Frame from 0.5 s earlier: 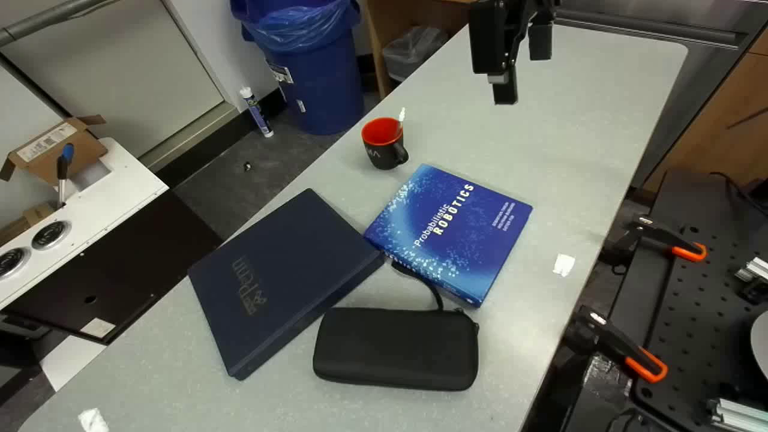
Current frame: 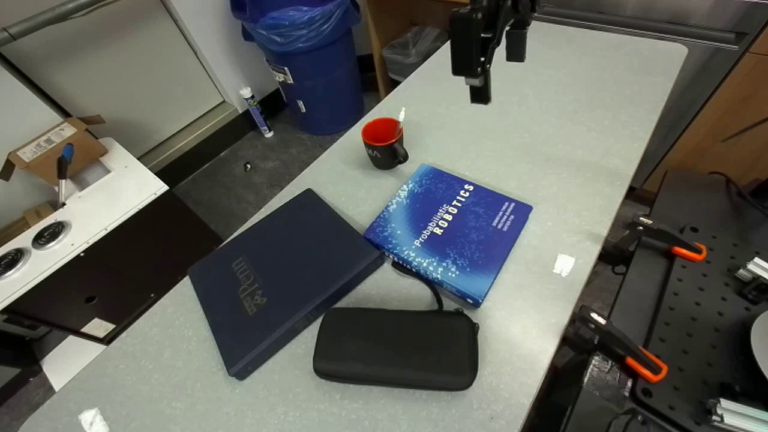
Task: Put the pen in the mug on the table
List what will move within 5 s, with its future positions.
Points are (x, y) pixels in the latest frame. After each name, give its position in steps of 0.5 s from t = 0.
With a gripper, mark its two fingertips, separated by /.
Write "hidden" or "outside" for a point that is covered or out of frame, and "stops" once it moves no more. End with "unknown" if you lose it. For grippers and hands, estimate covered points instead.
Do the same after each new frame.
silver and white pen: (396, 132) (396, 132) (396, 132) (396, 132) (396, 132) (396, 132) (393, 127) (389, 120) (406, 102) (461, 99) (469, 134)
gripper: (514, 60)/(481, 99) (468, 72)/(436, 102) (453, 69)/(421, 95) (450, 75)/(418, 100) (438, 89)/(405, 112) (427, 97)/(395, 117) (412, 107)/(398, 116) (399, 109)/(396, 111) (401, 68)/(397, 70) (488, 62)/(485, 65) (460, 116)/(457, 119)

